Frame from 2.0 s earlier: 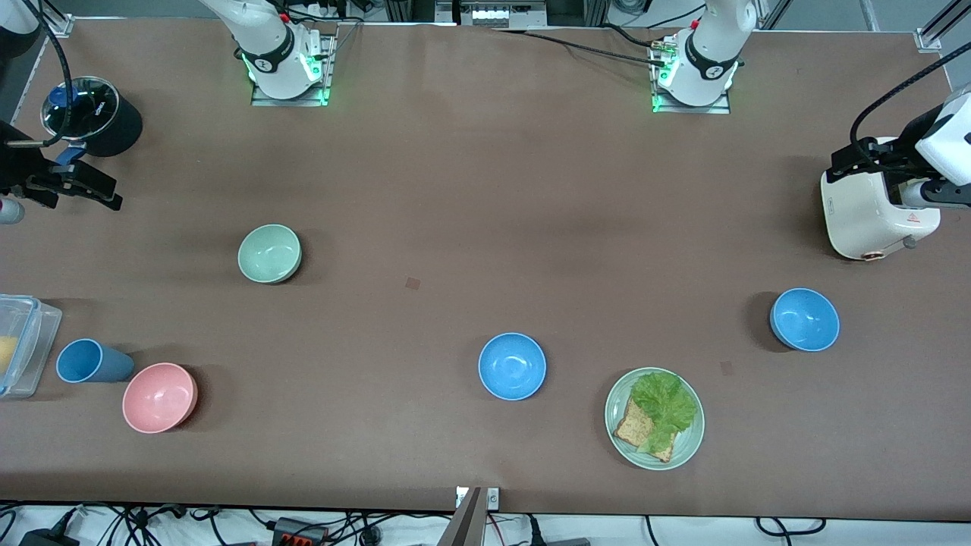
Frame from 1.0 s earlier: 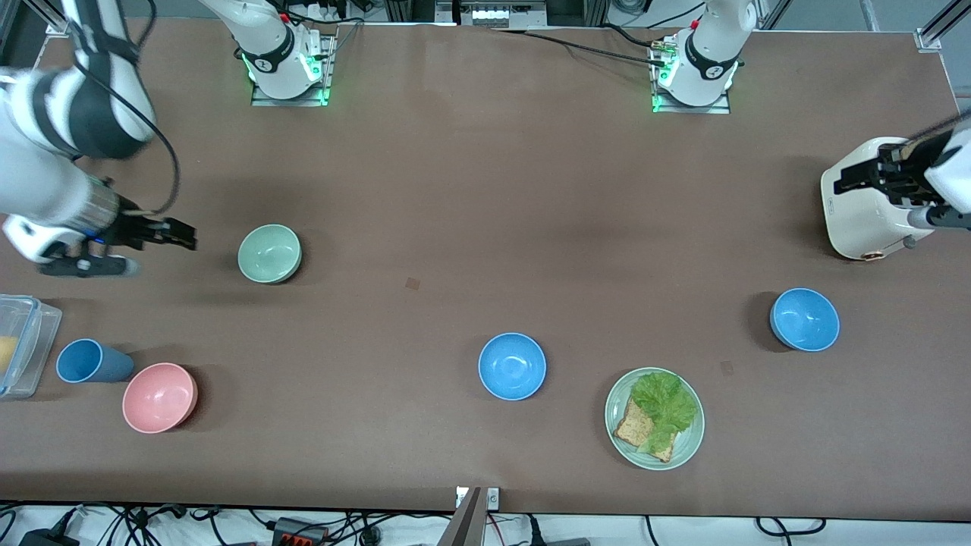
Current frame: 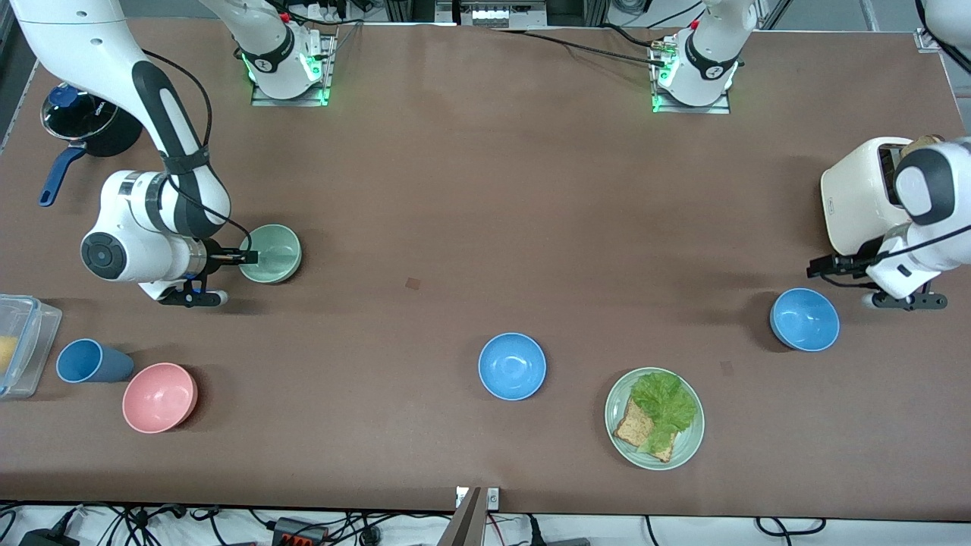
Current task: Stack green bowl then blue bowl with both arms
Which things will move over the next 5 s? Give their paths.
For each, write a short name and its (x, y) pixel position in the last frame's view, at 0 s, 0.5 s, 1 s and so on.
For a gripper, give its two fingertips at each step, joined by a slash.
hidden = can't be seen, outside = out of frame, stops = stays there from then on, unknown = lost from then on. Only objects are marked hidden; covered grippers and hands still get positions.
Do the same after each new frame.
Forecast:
green bowl: (270, 253) (283, 254) (357, 251) (462, 229) (487, 226) (505, 224) stops
blue bowl: (804, 320) (804, 320) (804, 320) (802, 317) (786, 295) (757, 267) (690, 224) (589, 180) (531, 169) (507, 180) (495, 191)
robot's left gripper: (810, 274)/(852, 275) (819, 304)/(860, 307) (808, 310)/(845, 313) (820, 312)/(830, 313) (815, 304)/(817, 304) (792, 278)/(794, 278) (714, 222)/(716, 222) (615, 176)/(617, 176) (562, 173)/(564, 173) (535, 177)/(537, 177) (521, 191)/(523, 191)
robot's right gripper: (222, 255)/(254, 256) (247, 255)/(250, 255) (327, 258)/(329, 258) (433, 232)/(435, 231) (474, 222)/(477, 221) (445, 238)/(479, 237) (328, 264)/(378, 270) (221, 287)/(272, 297) (121, 275)/(173, 283) (52, 244)/(113, 245) (56, 205)/(116, 208)

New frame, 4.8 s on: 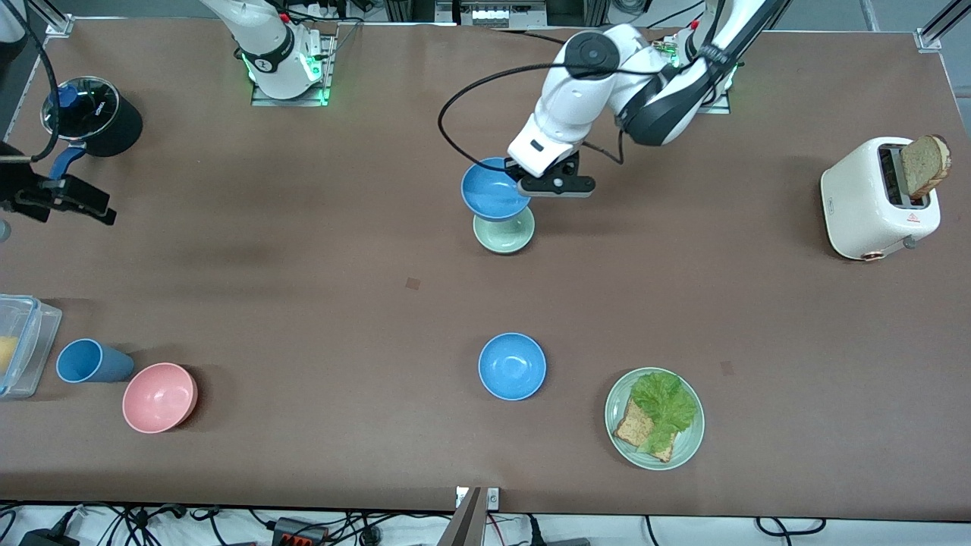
blue bowl: (496, 188) (493, 196) (498, 202) (503, 208) (503, 215) stops
robot's left gripper: (527, 189)/(529, 189) (523, 197)/(525, 197) (532, 201)/(534, 201) (536, 206)/(538, 206) (533, 212)/(535, 212) (527, 217)/(534, 217) (522, 229)/(543, 227) (542, 243)/(565, 240) (583, 257)/(615, 258) (639, 260)/(687, 267) (743, 270)/(789, 275)
robot's right gripper: (50, 217)/(110, 219) (66, 210)/(124, 212) (69, 207)/(127, 209) (70, 207)/(127, 209) (69, 204)/(127, 206) (69, 201)/(127, 203) stops

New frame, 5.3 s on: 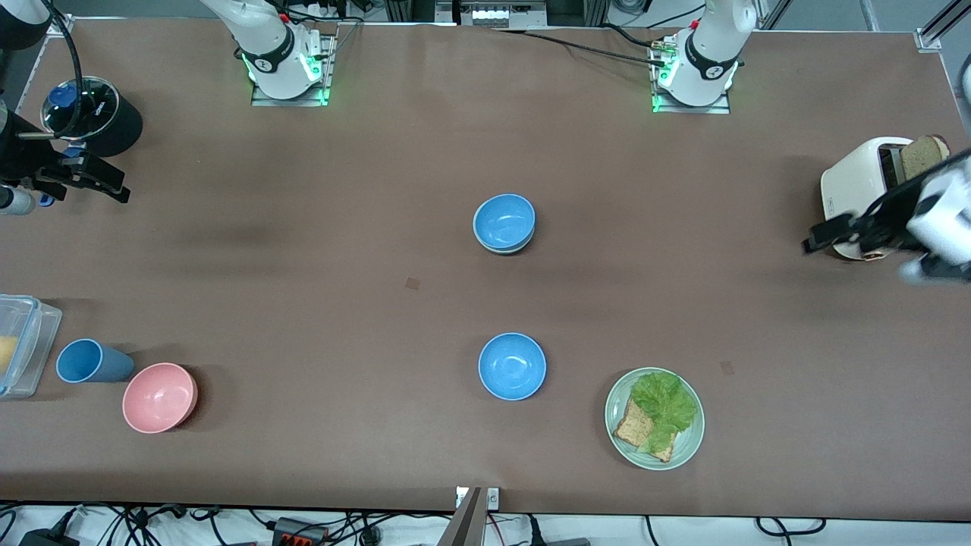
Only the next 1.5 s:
robot's left gripper: (806, 248)/(857, 248) (834, 217)/(889, 214) (820, 212)/(877, 213) (824, 212)/(882, 213)

